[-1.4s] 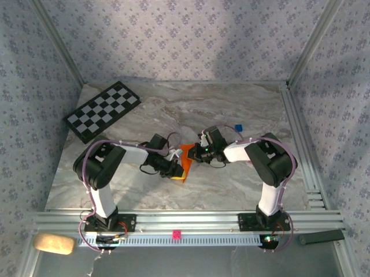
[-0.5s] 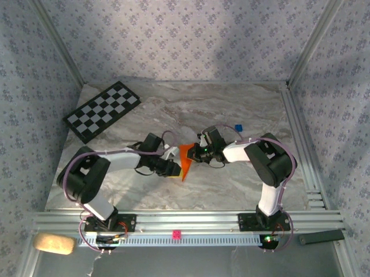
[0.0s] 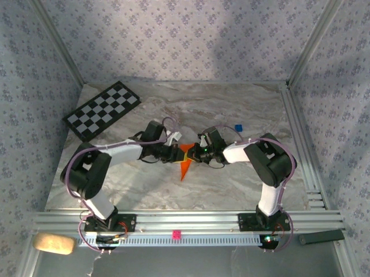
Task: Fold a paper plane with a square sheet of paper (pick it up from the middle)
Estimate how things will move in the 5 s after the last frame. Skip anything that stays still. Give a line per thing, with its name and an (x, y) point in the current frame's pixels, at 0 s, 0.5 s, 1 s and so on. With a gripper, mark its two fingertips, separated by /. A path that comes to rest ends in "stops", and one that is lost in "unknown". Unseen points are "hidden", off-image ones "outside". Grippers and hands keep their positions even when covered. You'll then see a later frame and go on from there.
orange folded paper: (186, 156) (187, 157) (187, 157) (187, 158) (186, 158) (186, 156) (186, 156) (187, 157) (186, 158) (184, 163) (183, 163)
robot's left gripper: (186, 160)/(187, 160) (189, 168)/(189, 168) (187, 174)/(187, 174) (187, 178)/(187, 178) (186, 185)/(186, 185) (183, 169)/(183, 169) (186, 164)/(187, 164) (188, 166)/(188, 166) (186, 170)/(186, 170) (182, 176)/(182, 176) (180, 176)/(180, 176)
robot's right gripper: (187, 157)/(187, 157) (186, 157)/(187, 157) (186, 157)/(187, 157) (187, 157)/(187, 157) (187, 157)/(187, 157) (187, 156)/(187, 157) (187, 156)/(187, 156) (187, 156)/(187, 156) (187, 156)/(188, 156) (195, 157)/(196, 157) (186, 160)/(186, 160)

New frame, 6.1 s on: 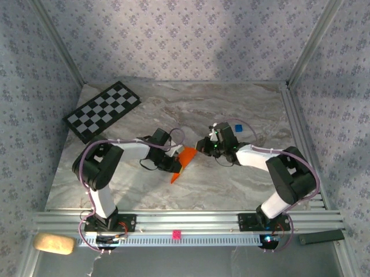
robot's left gripper: (181, 172)/(181, 172) (182, 170)/(182, 170) (179, 177)/(179, 177) (179, 180)/(179, 180) (178, 179)/(178, 179) (177, 183)/(177, 183) (174, 182)/(174, 182) (183, 164)/(183, 164) (183, 168)/(183, 168) stops
robot's right gripper: (196, 147)/(197, 147) (185, 156)/(185, 156) (186, 156)/(186, 156) (186, 156)/(186, 156) (186, 156)/(186, 156) (186, 156)/(186, 156) (186, 156)/(187, 156) (186, 156)/(187, 156) (189, 156)/(189, 156) (188, 157)/(188, 157) (199, 147)/(199, 148)

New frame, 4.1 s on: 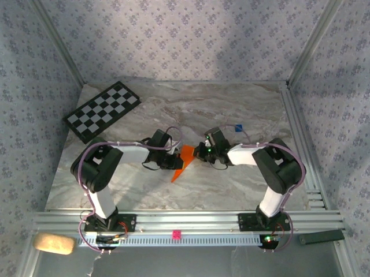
robot's left gripper: (183, 168)/(183, 168) (183, 168)/(183, 168) (184, 168)/(184, 168) (185, 167)/(185, 167) (185, 167)/(185, 167) (181, 172)/(181, 172) (176, 179)/(176, 179) (176, 161)/(178, 161) (178, 163)/(181, 162) (181, 165)/(184, 165) (182, 157)/(182, 157)
robot's right gripper: (194, 154)/(194, 154) (188, 158)/(188, 158) (201, 146)/(202, 146) (192, 149)/(193, 149) (192, 153)/(192, 153) (192, 153)/(192, 154) (192, 153)/(192, 154) (197, 153)/(199, 154) (200, 155)/(202, 156) stops

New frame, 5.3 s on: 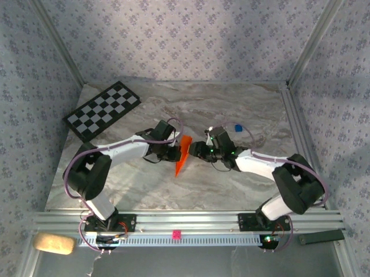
orange folded paper: (183, 152) (182, 154) (182, 157) (182, 158) (181, 157) (178, 153) (176, 152) (176, 151) stops
robot's left gripper: (179, 158)/(179, 158) (178, 159)/(178, 159) (178, 161)/(179, 162) (177, 163)/(180, 163) (178, 164)/(180, 165) (176, 160)/(176, 160) (174, 156)/(174, 156) (173, 156)/(175, 156) (172, 155)/(178, 155) (172, 155)/(178, 155) (170, 152)/(179, 151)
robot's right gripper: (189, 150)/(195, 153) (185, 155)/(189, 158) (186, 159)/(187, 159) (186, 159)/(187, 159) (186, 159)/(187, 159) (191, 152)/(196, 155) (204, 155)/(209, 159) (205, 156)/(210, 159) (205, 156)/(211, 159) (208, 154)/(213, 158) (209, 153)/(215, 157)

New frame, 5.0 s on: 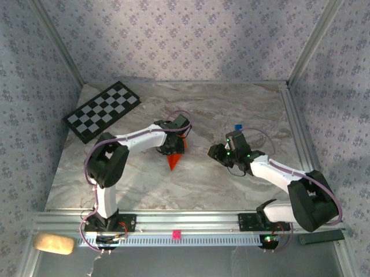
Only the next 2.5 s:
robot's left gripper: (170, 152)/(179, 151) (159, 138)/(173, 137) (100, 138)/(120, 131) (98, 141)/(117, 136) (104, 138)/(123, 136) (104, 135)/(123, 132)
robot's right gripper: (209, 153)/(215, 157) (220, 147)/(230, 152) (251, 138)/(271, 141) (246, 135)/(266, 135) stops

